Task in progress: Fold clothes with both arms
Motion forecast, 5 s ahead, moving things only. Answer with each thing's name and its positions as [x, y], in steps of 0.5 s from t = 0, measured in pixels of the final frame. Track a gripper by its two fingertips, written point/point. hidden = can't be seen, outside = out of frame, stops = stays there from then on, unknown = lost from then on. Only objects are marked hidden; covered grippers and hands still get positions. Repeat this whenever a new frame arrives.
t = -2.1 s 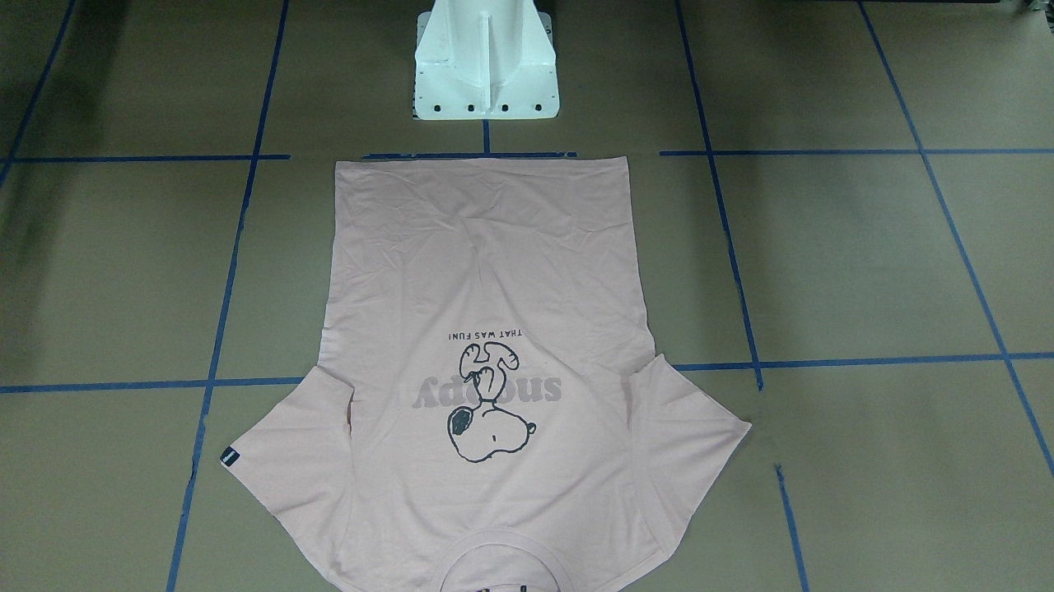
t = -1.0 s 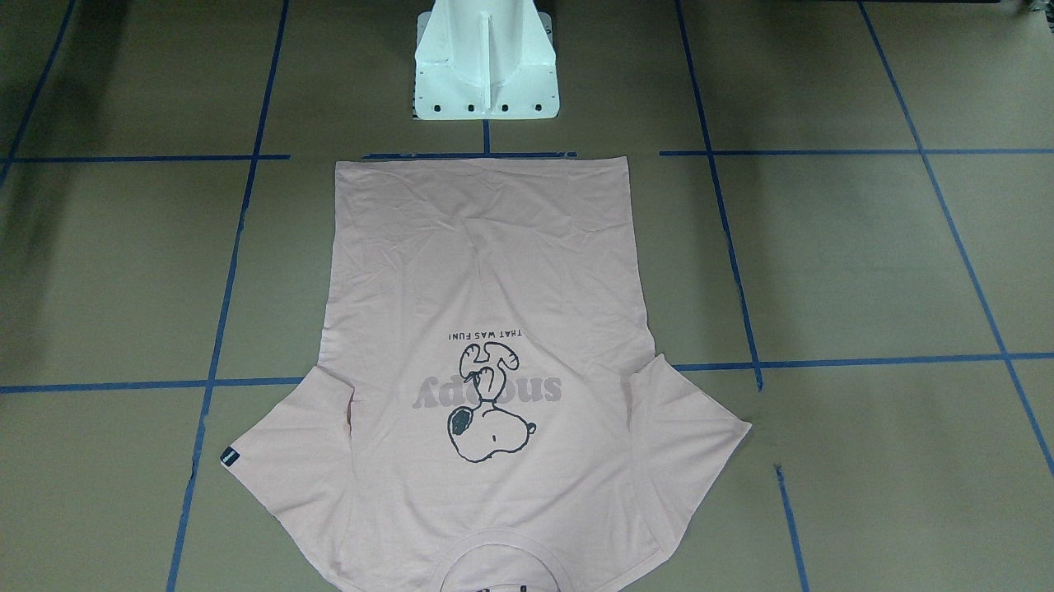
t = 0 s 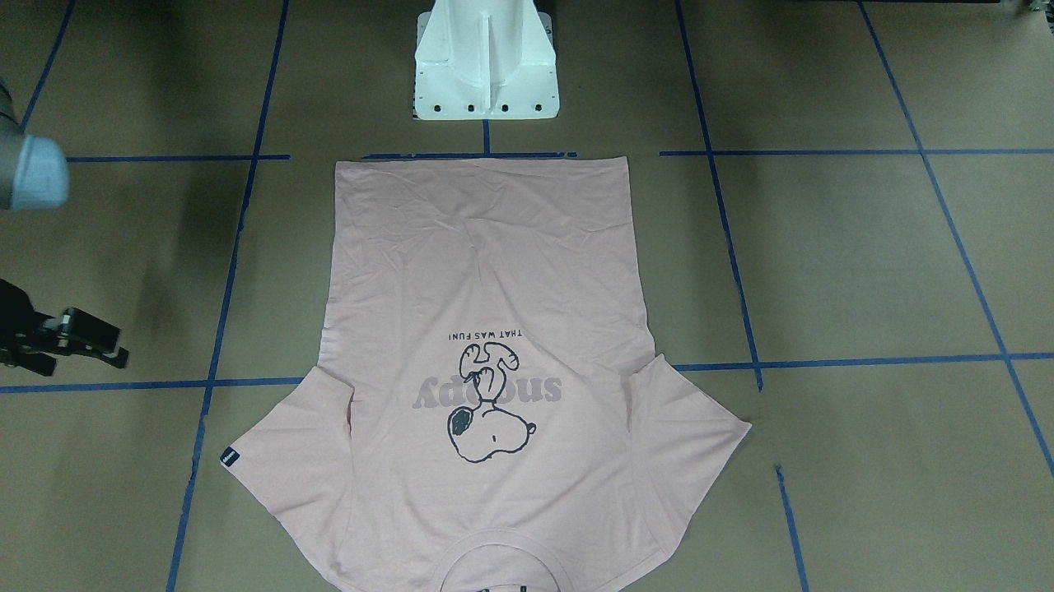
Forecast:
robot's left gripper: outside outside outside outside outside outside outside outside outside outside/[1026, 214] [889, 326]/[831, 319]
robot's right gripper: [111, 361]/[43, 369] [239, 446]/[178, 439] [245, 471]/[194, 459] [239, 475]/[200, 465] [246, 469]/[212, 461] [239, 467]/[220, 463] [254, 469]/[253, 469] [331, 460]/[330, 460] [356, 470]/[354, 469] [380, 466]/[336, 462] [347, 396]/[282, 396]

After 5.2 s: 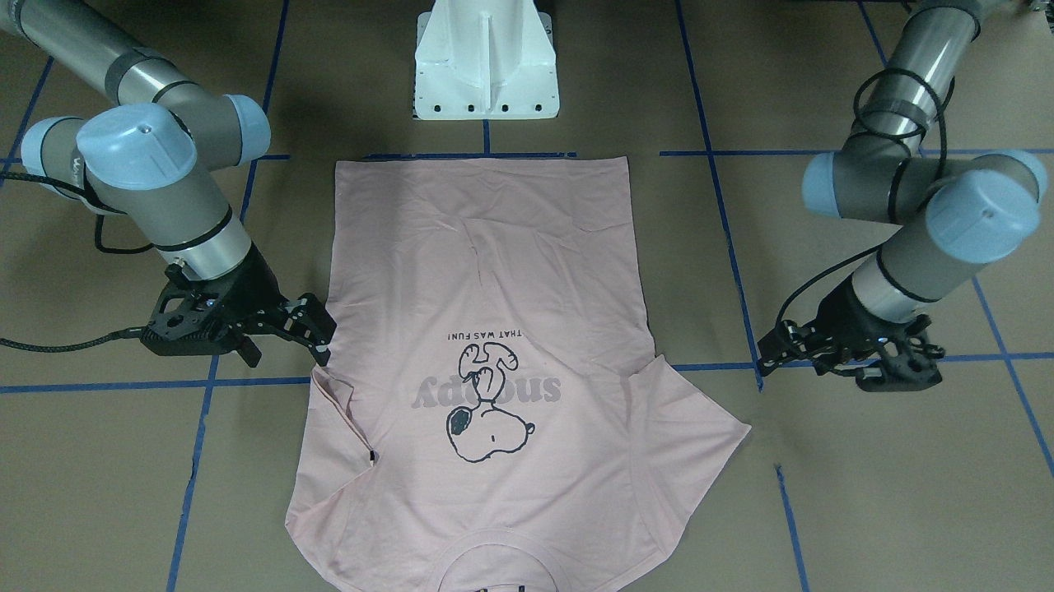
robot's left gripper: [821, 367]/[766, 366] [783, 411]/[732, 412] [764, 424]/[727, 425] [758, 426]/[731, 427] [742, 433]/[737, 433] [695, 419]/[694, 419] [627, 440]/[626, 440] [614, 459]/[613, 459] [609, 440]/[575, 441] [633, 352]/[582, 350] [640, 319]/[593, 314]
robot's right gripper: [326, 366]/[262, 367] [311, 348]/[248, 350] [312, 346]/[249, 349] [314, 346]/[250, 349] [315, 346]/[251, 348] [317, 346]/[253, 349] [318, 347]/[254, 349] [318, 347]/[254, 349] [326, 340]/[263, 343] [396, 253]/[343, 246] [394, 184]/[356, 169]

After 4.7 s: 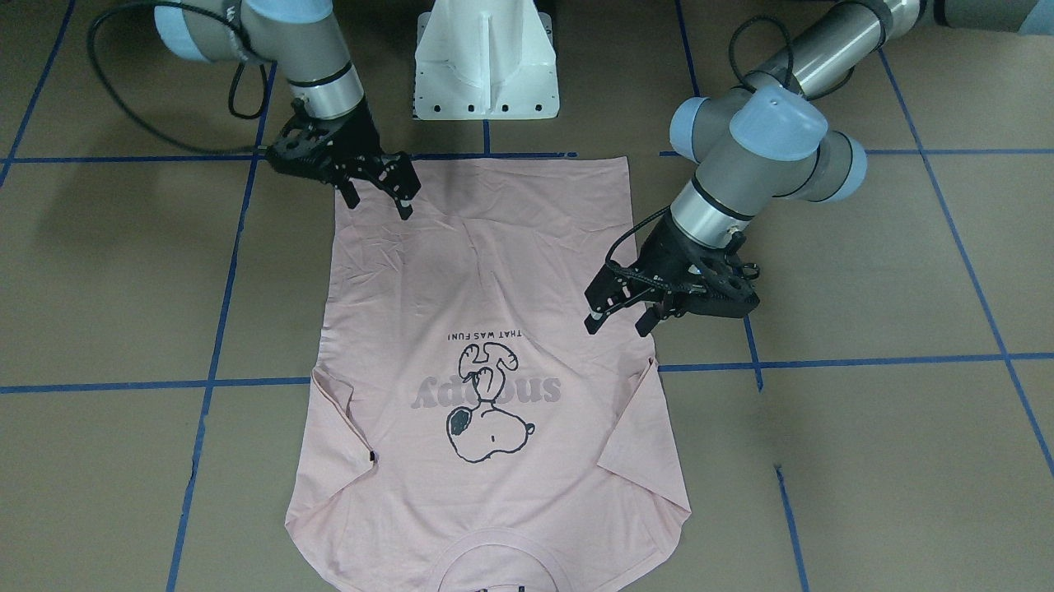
robot's left gripper: [637, 330]/[590, 326] [640, 317]/[593, 313] [639, 315]/[592, 312] [639, 316]/[593, 313] [639, 316]/[593, 313] [641, 316]/[595, 313] [643, 316]/[597, 313] [653, 257]/[613, 258] [626, 172]/[593, 182] [629, 153]/[600, 165] [628, 158]/[610, 166]
robot's right gripper: [406, 211]/[358, 200] [380, 182]/[345, 166] [366, 175]/[338, 157] [360, 175]/[335, 158] [358, 175]/[334, 159] [356, 177]/[335, 163] [345, 174]/[344, 173] [349, 165]/[348, 165] stops

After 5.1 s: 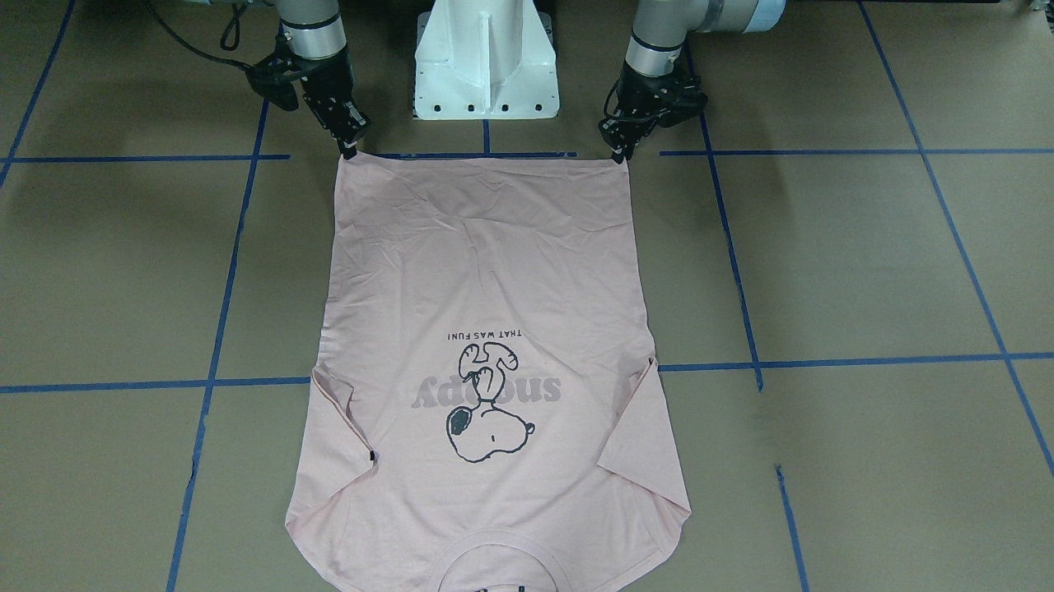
pink Snoopy T-shirt: [487, 396] [485, 370] [483, 344] [481, 330] [483, 356] [485, 381] [486, 401] stops
robot's left gripper: [626, 159]/[613, 164] [620, 159]/[620, 159] [610, 130]/[610, 130] [608, 79]/[608, 79] [626, 185]/[626, 185] [687, 272]/[686, 272] [704, 343]/[703, 343] [692, 424]/[691, 424] [695, 449]/[684, 454] [698, 412]/[682, 416] [704, 402]/[687, 406]
robot's right gripper: [350, 160]/[349, 160] [350, 160]/[349, 160] [346, 138]/[346, 138] [325, 111]/[325, 111] [320, 197]/[320, 197] [278, 296]/[277, 295] [277, 394]/[277, 393] [304, 477]/[303, 476] [327, 507]/[307, 496] [351, 431]/[296, 407] [336, 341]/[296, 321]

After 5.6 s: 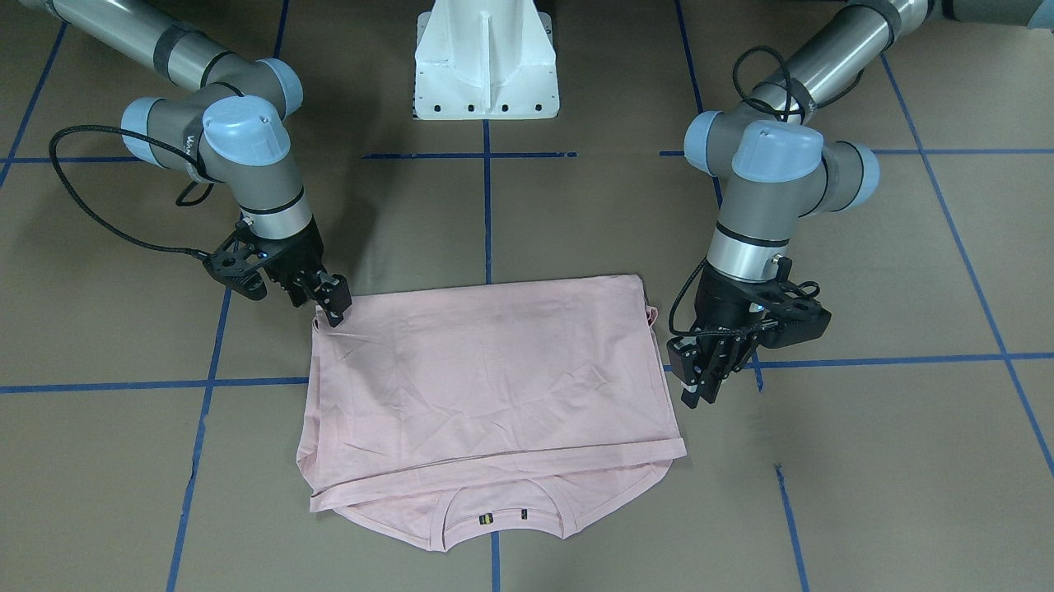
pink Snoopy T-shirt: [487, 403] [482, 394] [477, 386] [457, 347] [424, 281] [392, 217] [392, 217] [392, 217] [392, 217] [396, 222] [420, 246]
robot's left gripper: [705, 401]/[688, 406] [707, 401]/[690, 406] [710, 401]/[692, 406] [695, 388]/[674, 394] [644, 322]/[617, 325] [618, 235]/[577, 243] [581, 209]/[551, 218] [578, 209]/[551, 218] [570, 221]/[546, 229] [566, 225]/[564, 226] [577, 235]/[577, 236]
robot's right gripper: [338, 322]/[304, 304] [340, 312]/[322, 303] [336, 296]/[336, 296] [316, 175]/[316, 175] [348, 59]/[342, 58] [360, 96]/[322, 84] [321, 170]/[282, 152] [317, 176]/[278, 159] stops

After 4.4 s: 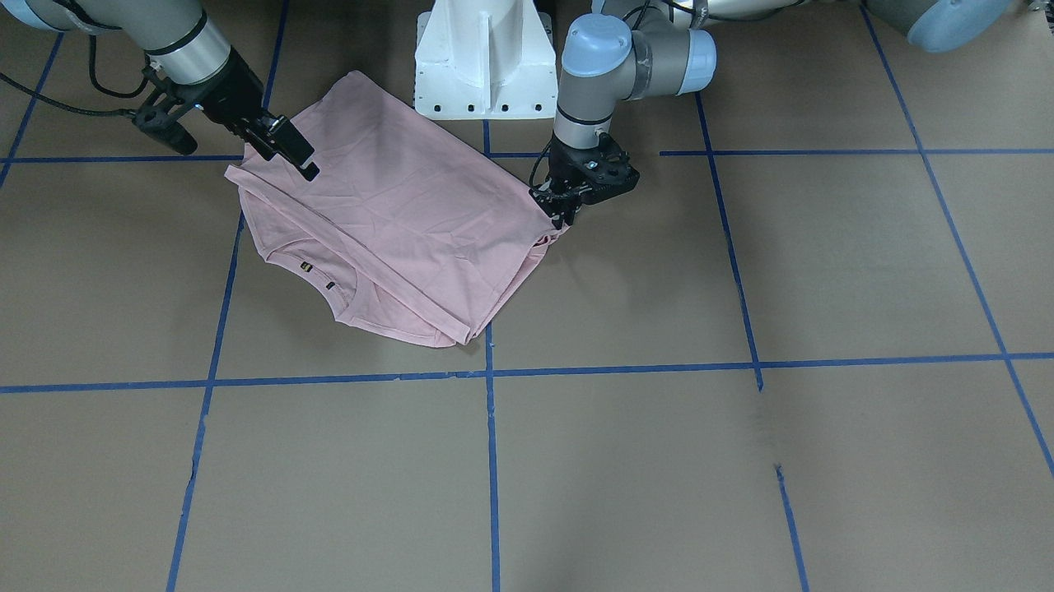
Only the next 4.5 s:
pink Snoopy T-shirt: [392, 217] [416, 242] [440, 266] [462, 291] [484, 317] [506, 343] stops
robot's left gripper: [566, 224]/[559, 227] [573, 230]/[573, 230] [598, 296]/[598, 296] [631, 440]/[630, 441] [645, 469]/[630, 474] [659, 363]/[633, 365] [670, 342]/[644, 343] stops
robot's right gripper: [314, 178]/[275, 160] [312, 179]/[274, 161] [315, 179]/[276, 162] [317, 180]/[278, 164] [348, 189]/[308, 174] [417, 220]/[377, 201] [441, 226]/[403, 206] [435, 229]/[402, 211] [429, 230]/[401, 214] [423, 227]/[411, 220]

